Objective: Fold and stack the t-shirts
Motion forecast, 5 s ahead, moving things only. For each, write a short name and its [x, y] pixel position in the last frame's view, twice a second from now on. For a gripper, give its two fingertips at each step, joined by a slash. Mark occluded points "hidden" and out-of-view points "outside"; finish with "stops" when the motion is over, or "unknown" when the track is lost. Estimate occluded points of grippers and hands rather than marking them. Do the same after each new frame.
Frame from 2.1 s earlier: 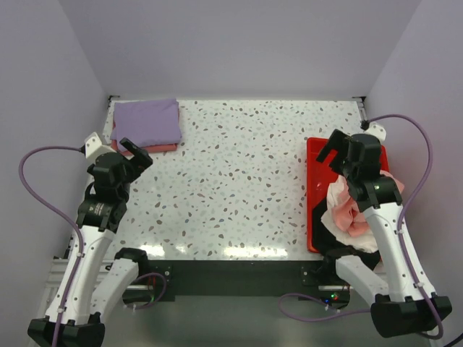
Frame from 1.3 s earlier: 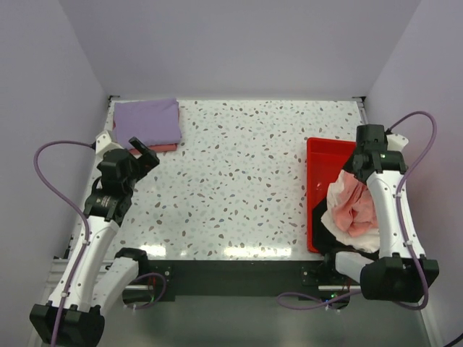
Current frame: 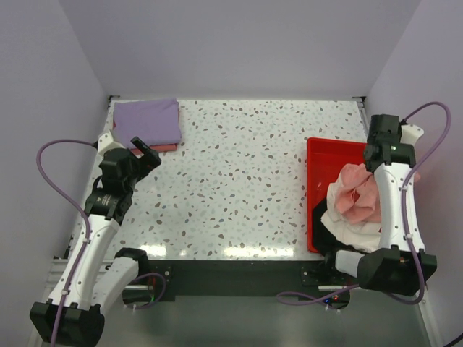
salmon pink t-shirt: [371, 192] [394, 141] [269, 129] [235, 181] [229, 194] [229, 194] [229, 194] [228, 194] [226, 194] [225, 191] [216, 171]
robot's left gripper: [135, 167]/[156, 152] [135, 167]/[156, 152] [139, 166]/[160, 153] [143, 173]/[163, 161] [163, 202]/[182, 191] [187, 233]/[203, 227] [196, 223]/[197, 223] [190, 217]/[190, 217] [189, 217]/[189, 217] [188, 211]/[188, 211] [166, 151]/[166, 151]
robot's right gripper: [381, 171]/[384, 173] [405, 115]/[409, 117] [271, 111]/[273, 110] [230, 144]/[236, 138] [249, 171]/[270, 160] [258, 180]/[282, 174] [256, 196]/[279, 191] [262, 199]/[280, 198] [263, 207]/[275, 205] [268, 202]/[268, 202] [303, 136]/[303, 136]

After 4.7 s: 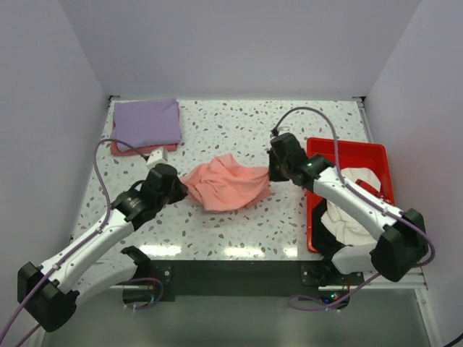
salmon pink t-shirt: [226, 184] [209, 162] [194, 150] [197, 143] [207, 105] [199, 116] [196, 150] stops
robot's left gripper: [186, 188]/[186, 188] [140, 136]/[140, 136] [57, 114]/[57, 114] [90, 96]/[90, 96] [99, 23]/[99, 23] [115, 126]/[115, 126] [139, 163]/[140, 162] [140, 190]/[159, 174] [146, 219]/[160, 205] [154, 206]/[154, 206] [140, 178]/[140, 178]
robot's right gripper: [271, 174]/[271, 174] [315, 120]/[315, 120] [361, 97]/[361, 97] [335, 90]/[335, 90] [332, 59]/[332, 59] [316, 131]/[316, 131] [299, 152]/[299, 152] [295, 155]/[295, 155] [294, 154]/[294, 154] [294, 154]/[294, 154] [299, 152]/[299, 152]

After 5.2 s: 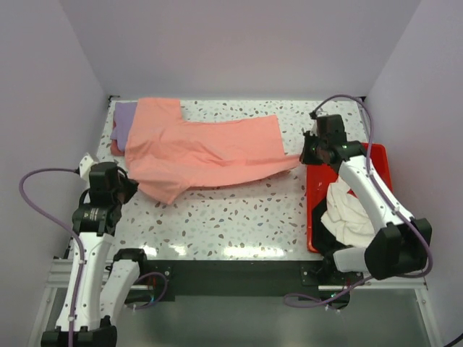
salmon pink t-shirt: [197, 150] [200, 170] [200, 178] [200, 179] [195, 164] [183, 133] [172, 109] [185, 169] [203, 192] [206, 192] [207, 191]
robot's left gripper: [134, 182]/[134, 182] [121, 208]/[121, 208] [124, 217]/[124, 217] [126, 212]/[126, 212] [119, 182]/[119, 182] [77, 84]/[77, 84] outside outside [127, 101]/[127, 101] [143, 114]/[143, 114] [136, 120]/[136, 120]
robot's right gripper: [301, 159]/[301, 159] [298, 203]/[299, 203] [304, 223]/[304, 223] [300, 218]/[300, 218] [296, 188]/[297, 188] [315, 101]/[316, 101] [364, 68]/[365, 68] [358, 92]/[358, 92] [295, 126]/[296, 126] [281, 132]/[281, 132] [283, 128]/[283, 128]

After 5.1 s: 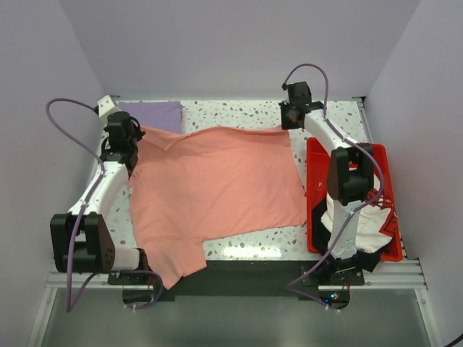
salmon pink t-shirt: [208, 191] [211, 200] [212, 203] stops
robot's left gripper: [133, 127]/[133, 127] [135, 162]/[135, 162] [134, 184]/[134, 184] [140, 193]/[140, 193] [142, 196]/[142, 196] [149, 193]/[149, 193] [150, 189]/[150, 189] [150, 189]/[150, 189] [150, 189]/[150, 189] [148, 192]/[148, 192] [149, 203]/[149, 203]
robot's right gripper: [285, 127]/[286, 127] [289, 131]/[289, 131] [292, 132]/[292, 132] [293, 134]/[294, 133] [288, 137]/[298, 135] [229, 173]/[239, 166] [186, 204]/[194, 196] [182, 199]/[187, 193] [183, 196]/[183, 196] [189, 199]/[189, 199] [192, 199]/[193, 198]

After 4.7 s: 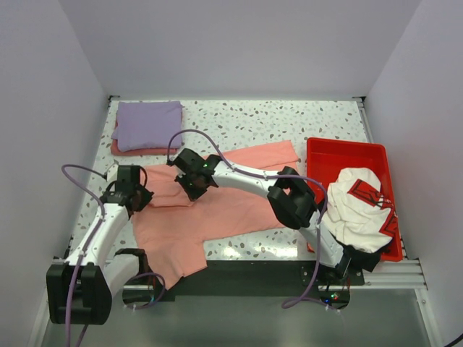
salmon pink t-shirt: [213, 204] [213, 204] [213, 204] [213, 204] [209, 199] [206, 195] stops
robot's left gripper: [148, 199]/[148, 199] [153, 211]/[153, 211] [144, 213]/[161, 194] [149, 193]/[166, 176] [144, 180]/[161, 164] [141, 172]/[158, 157] [137, 178]/[155, 162] [158, 214]/[180, 201] [169, 253]/[186, 244] [169, 252]/[179, 245] [174, 251]/[182, 245]
robot's right gripper: [191, 199]/[191, 199] [194, 201]/[196, 199] [190, 196]/[209, 182] [245, 154]/[266, 150] [251, 160]/[272, 156] [251, 160]/[271, 157] [251, 159]/[272, 155] [253, 150]/[275, 146] [255, 157]/[277, 154] stops

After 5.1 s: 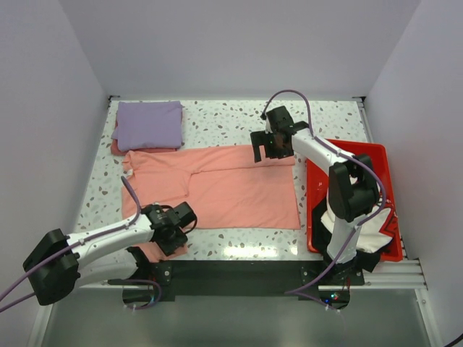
salmon pink t-shirt: [205, 194] [205, 194] [205, 194] [205, 194] [205, 194] [205, 193] [203, 192] [203, 185] [204, 180] stops
robot's left gripper: [174, 252]/[182, 246] [179, 251]/[179, 251] [177, 243]/[177, 243] [174, 240]/[174, 240] [172, 238]/[172, 238] [168, 234]/[168, 234] [168, 222]/[168, 222] [167, 201]/[167, 201] [166, 180]/[166, 180] [166, 173]/[167, 173] [166, 171]/[168, 170]
robot's right gripper: [256, 161]/[278, 157] [258, 165]/[281, 161] [262, 210]/[285, 203] [273, 227]/[294, 221] [276, 232]/[292, 227] [284, 228]/[286, 228] [282, 215]/[282, 215] [281, 196]/[281, 196] [281, 184]/[281, 184] [279, 177]/[279, 177] [277, 174]/[280, 173]

